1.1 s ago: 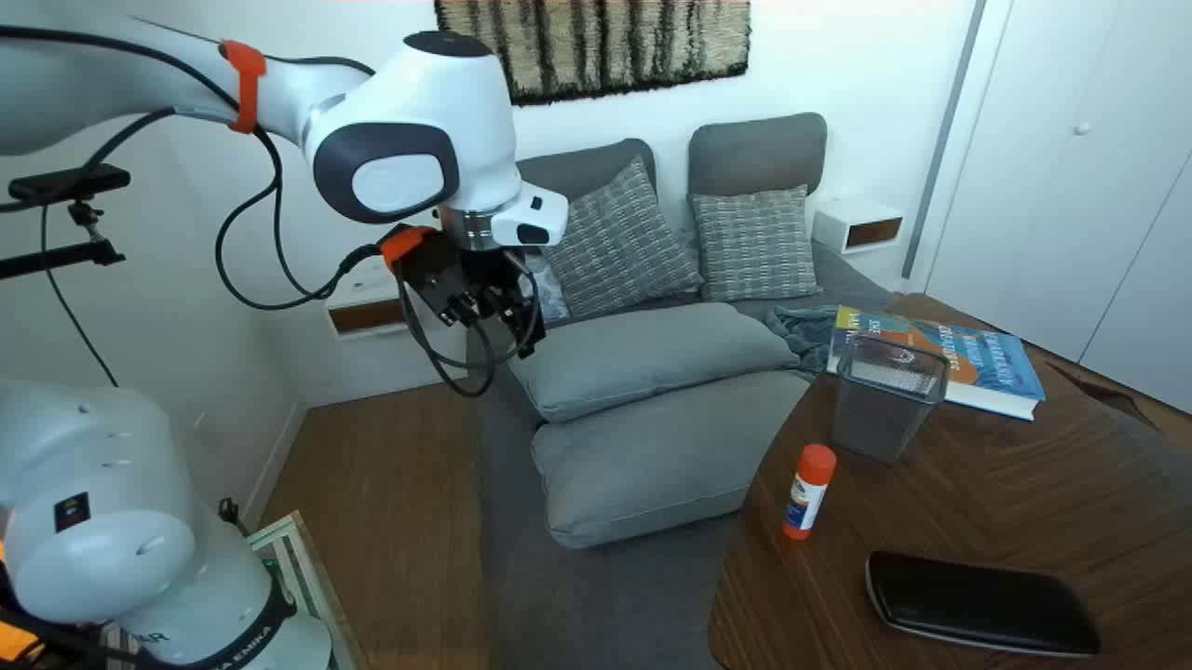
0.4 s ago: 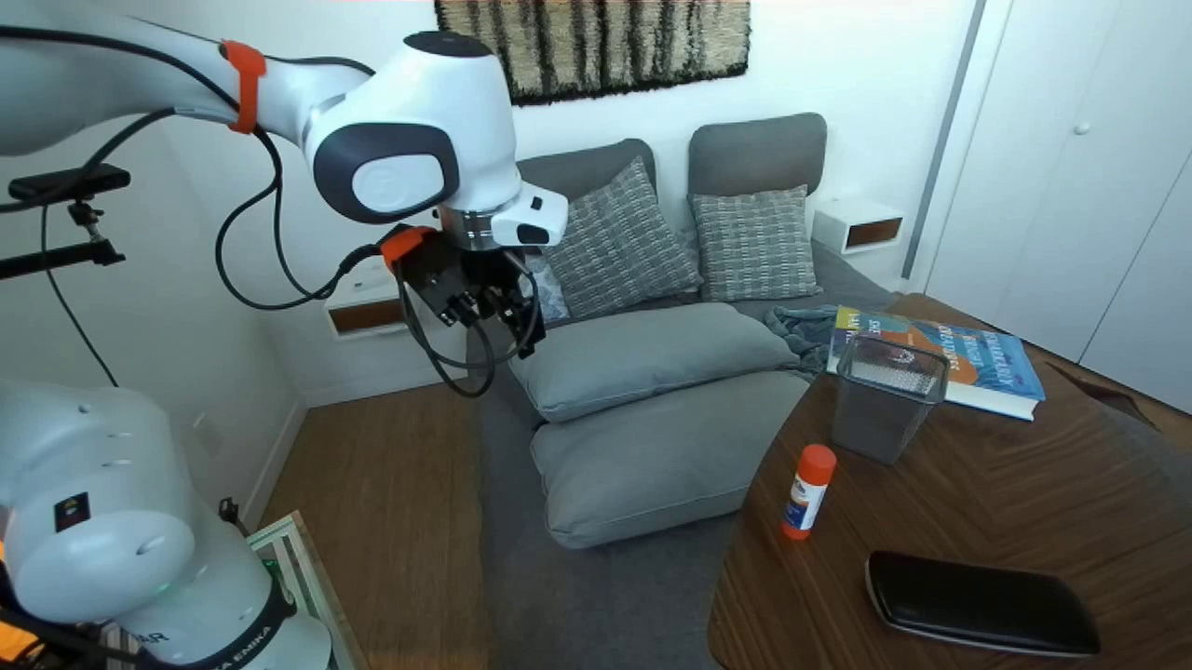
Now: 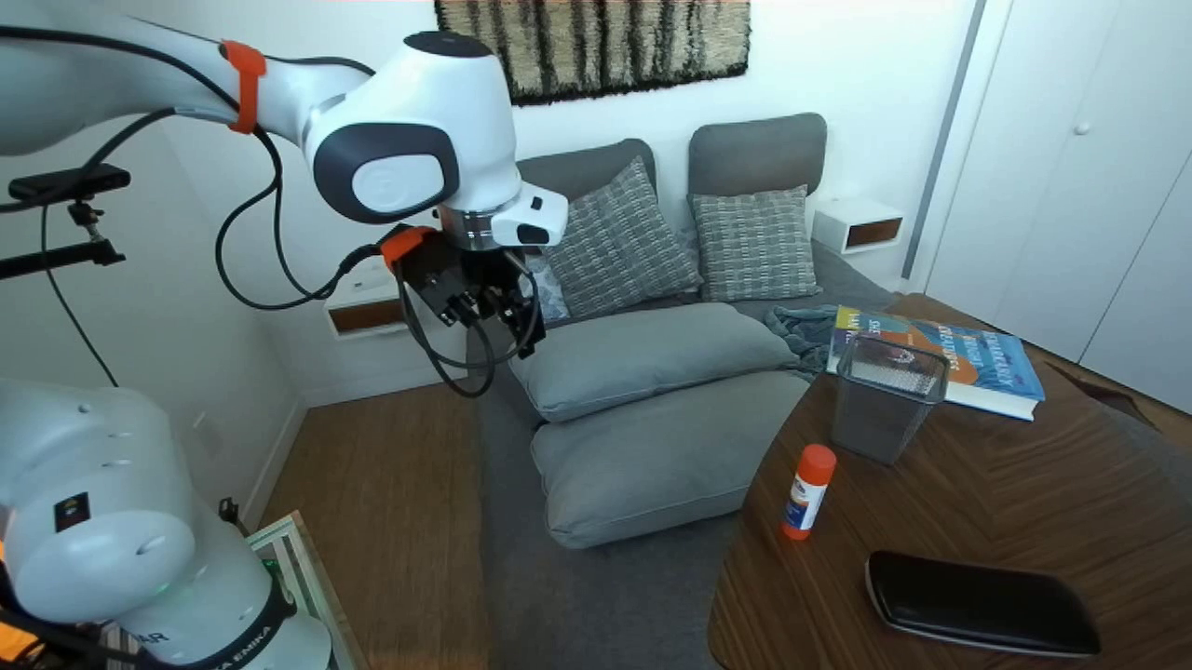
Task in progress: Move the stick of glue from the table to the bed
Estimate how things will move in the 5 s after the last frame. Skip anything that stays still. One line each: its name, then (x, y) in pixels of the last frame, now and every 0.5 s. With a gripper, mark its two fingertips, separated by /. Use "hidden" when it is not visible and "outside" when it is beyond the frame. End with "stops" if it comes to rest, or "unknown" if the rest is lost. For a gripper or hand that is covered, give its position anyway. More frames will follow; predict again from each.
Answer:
orange and white glue stick: (807, 491) (807, 491) (807, 491) (807, 491) (807, 491) (807, 491) (807, 491) (807, 491) (807, 490) (782, 464) (676, 391)
gripper: (527, 356)/(492, 320) (577, 347)/(541, 311) (653, 367)/(620, 326) (722, 472)/(704, 399) (773, 473)/(762, 390) (843, 537)/(836, 444) (861, 510)/(848, 425) (839, 505)/(827, 430) (834, 496)/(826, 450) (821, 467)/(816, 444) (676, 371)/(670, 356)

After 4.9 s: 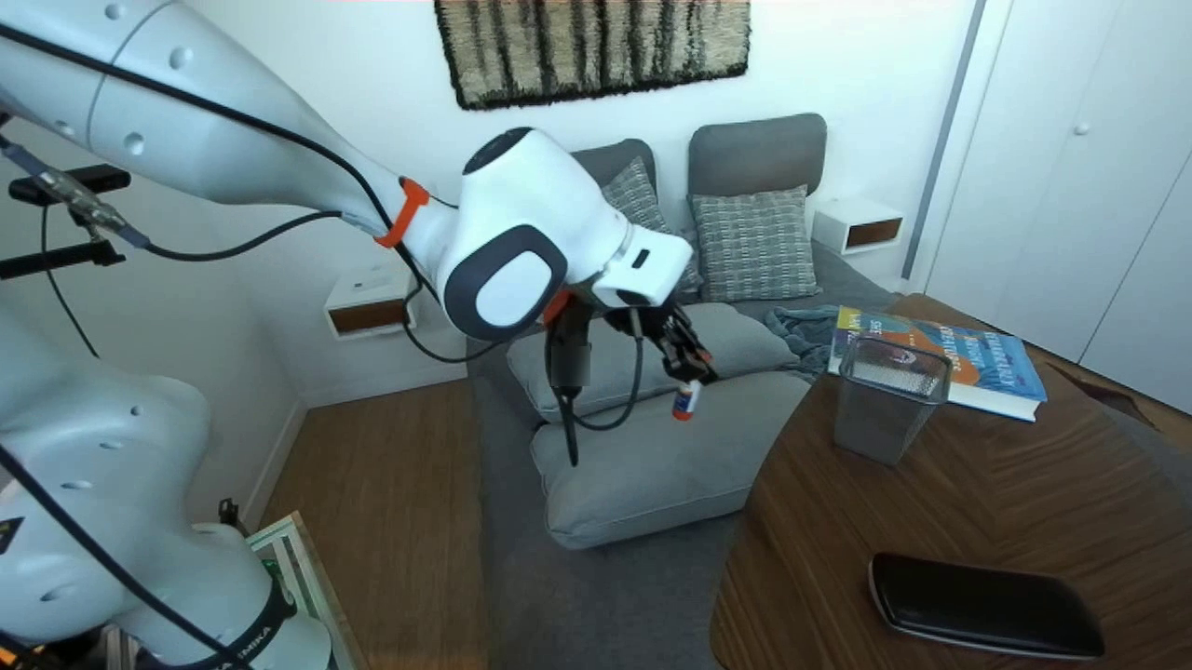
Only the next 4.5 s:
orange and white glue stick: (691, 385) (638, 407) (652, 424) (650, 455) (647, 486) (655, 518) (669, 551) (654, 564) (654, 572) (667, 579)
gripper: (711, 379)/(705, 363) (660, 398)/(654, 383) (673, 417)/(666, 402) (668, 478)/(663, 464) (675, 485)/(670, 471) (668, 525)/(666, 510) (672, 581)/(671, 565) (678, 572)/(676, 557) (673, 579)/(670, 564) (692, 568)/(683, 532)

